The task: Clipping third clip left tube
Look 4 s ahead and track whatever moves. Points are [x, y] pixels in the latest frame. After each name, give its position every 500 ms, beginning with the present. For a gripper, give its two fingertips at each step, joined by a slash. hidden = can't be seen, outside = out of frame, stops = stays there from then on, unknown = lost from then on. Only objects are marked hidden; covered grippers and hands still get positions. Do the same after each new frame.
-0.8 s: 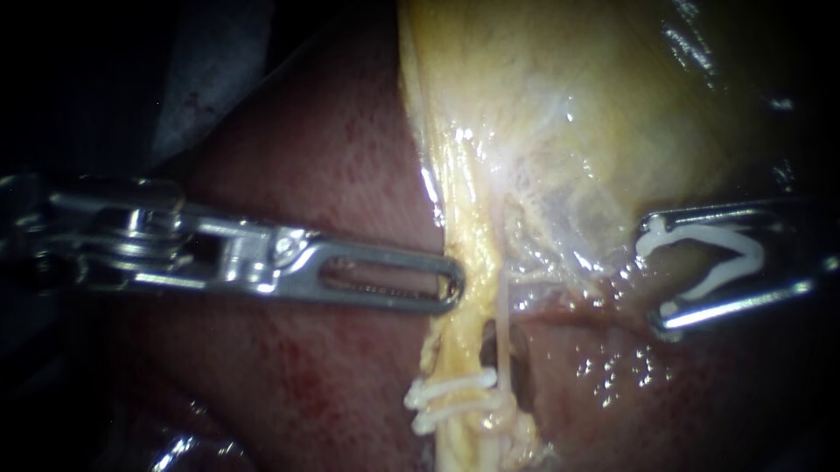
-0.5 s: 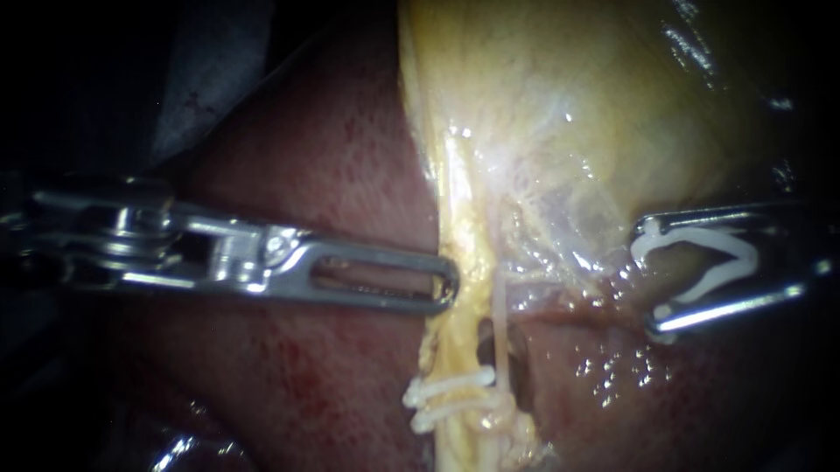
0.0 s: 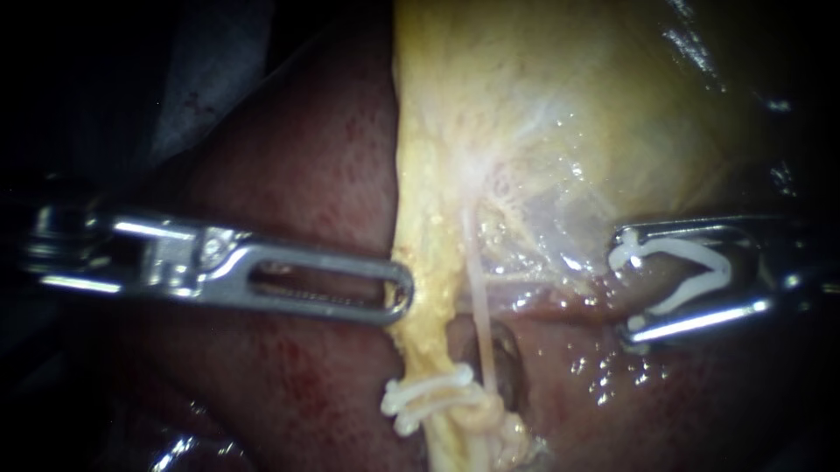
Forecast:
white surgical clip: [671, 282] [598, 316] [497, 367] [454, 367] [426, 368] [408, 366] [407, 362] stops
right gripper: [614, 240]/[627, 341] [546, 273]/[553, 379] [450, 330]/[445, 423] [425, 330]/[398, 421] [388, 337]/[374, 417] [365, 338]/[358, 412] [364, 333]/[354, 405] [361, 335]/[352, 394] [356, 345]/[351, 378]

